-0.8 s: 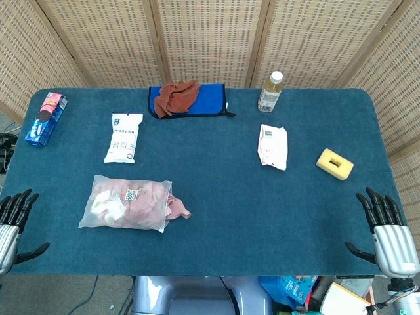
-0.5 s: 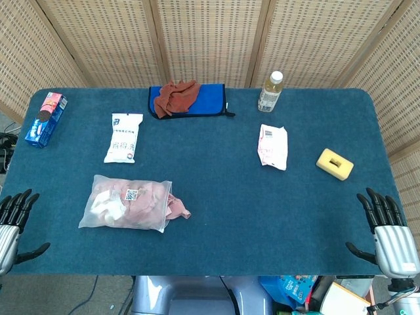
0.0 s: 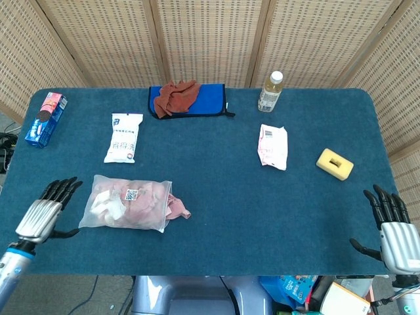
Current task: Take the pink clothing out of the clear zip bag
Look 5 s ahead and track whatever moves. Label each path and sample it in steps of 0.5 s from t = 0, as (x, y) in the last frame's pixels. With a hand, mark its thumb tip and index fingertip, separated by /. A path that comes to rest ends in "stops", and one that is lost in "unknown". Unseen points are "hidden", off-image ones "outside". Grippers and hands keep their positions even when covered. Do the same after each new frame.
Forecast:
clear zip bag: (127, 203) (127, 203) (131, 205) (137, 203) (158, 192) (187, 191) (205, 194) (217, 196) (222, 198) (224, 198) (220, 200)
pink floral clothing: (136, 204) (136, 204) (140, 203) (148, 200) (170, 188) (201, 188) (219, 191) (229, 194) (233, 197) (235, 197) (232, 199)
left hand: (79, 230)/(83, 182) (103, 224)/(115, 181) (115, 220)/(121, 186) (127, 215)/(129, 188) (144, 208)/(144, 180) (170, 207)/(172, 179) (186, 209)/(190, 181) (198, 211)/(202, 183) (204, 212)/(209, 185) stops
right hand: (350, 239)/(364, 190) (350, 239)/(366, 190) (349, 239)/(364, 190) (347, 237)/(361, 188) (336, 228)/(346, 177) (315, 215)/(318, 164) (289, 213)/(285, 168) (265, 212)/(258, 172) (252, 210)/(241, 169) (253, 208)/(243, 171) (250, 210)/(243, 179)

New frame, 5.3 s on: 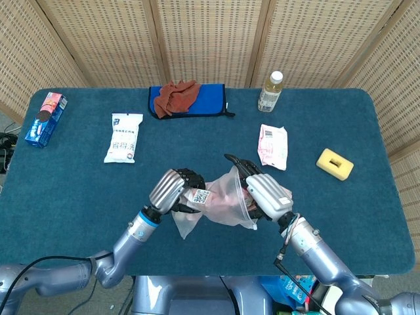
clear zip bag: (216, 202) (207, 209) (216, 213) (220, 214) (219, 215) (219, 216) (220, 216) (210, 204) (145, 179) (114, 170) (110, 166)
pink floral clothing: (228, 201) (219, 209) (225, 213) (227, 214) (228, 215) (227, 216) (228, 216) (232, 206) (256, 195) (268, 193) (271, 192)
left hand: (201, 211)/(205, 188) (189, 216)/(201, 179) (162, 206)/(176, 168) (167, 200)/(181, 177) (179, 193)/(190, 181) (185, 194)/(194, 184) (188, 194)/(194, 183) (171, 184)/(176, 174) (100, 163)/(102, 156) (67, 172)/(69, 145) (47, 192)/(41, 145)
right hand: (248, 214)/(241, 182) (235, 219)/(233, 192) (252, 221)/(249, 196) (257, 223)/(255, 197) (257, 225)/(255, 199) (256, 226)/(254, 199) (258, 224)/(255, 198) (263, 214)/(260, 190) (292, 191)/(292, 172) (308, 192)/(310, 161) (325, 203)/(331, 158)

